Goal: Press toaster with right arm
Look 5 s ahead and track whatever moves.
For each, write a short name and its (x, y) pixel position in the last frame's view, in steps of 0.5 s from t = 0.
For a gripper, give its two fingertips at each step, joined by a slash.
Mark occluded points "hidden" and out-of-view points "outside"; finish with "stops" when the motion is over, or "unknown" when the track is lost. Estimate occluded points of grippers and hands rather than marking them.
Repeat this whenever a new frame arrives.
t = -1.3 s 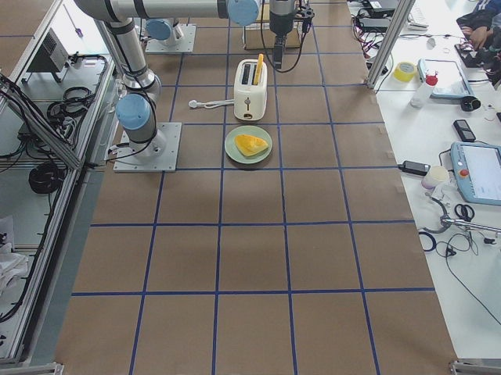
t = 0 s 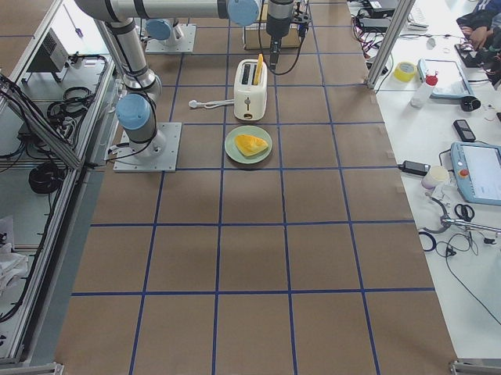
robot gripper: (272, 70)/(275, 70) (265, 80)/(268, 80) (258, 90)/(261, 90) (252, 99)/(255, 99) (250, 99)/(253, 100) (248, 100)/(252, 101) (248, 101)/(251, 102) (247, 102)/(250, 103) (246, 105)/(249, 105) (246, 107)/(249, 108) (246, 109)/(249, 110)

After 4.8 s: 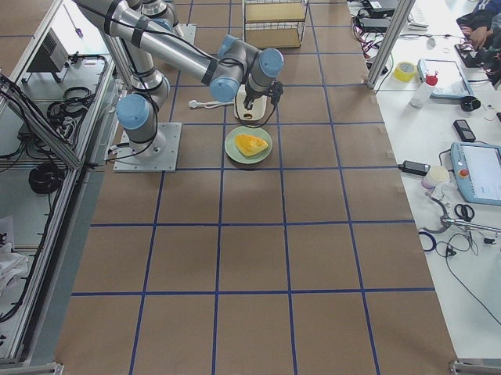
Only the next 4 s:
robot gripper: (246, 109)/(249, 109) (246, 110)/(249, 111) (247, 112)/(250, 113) (247, 113)/(250, 114) (250, 110)/(253, 111) (255, 96)/(258, 97) (258, 74)/(261, 75) (265, 63)/(268, 63) (272, 62)/(275, 62)

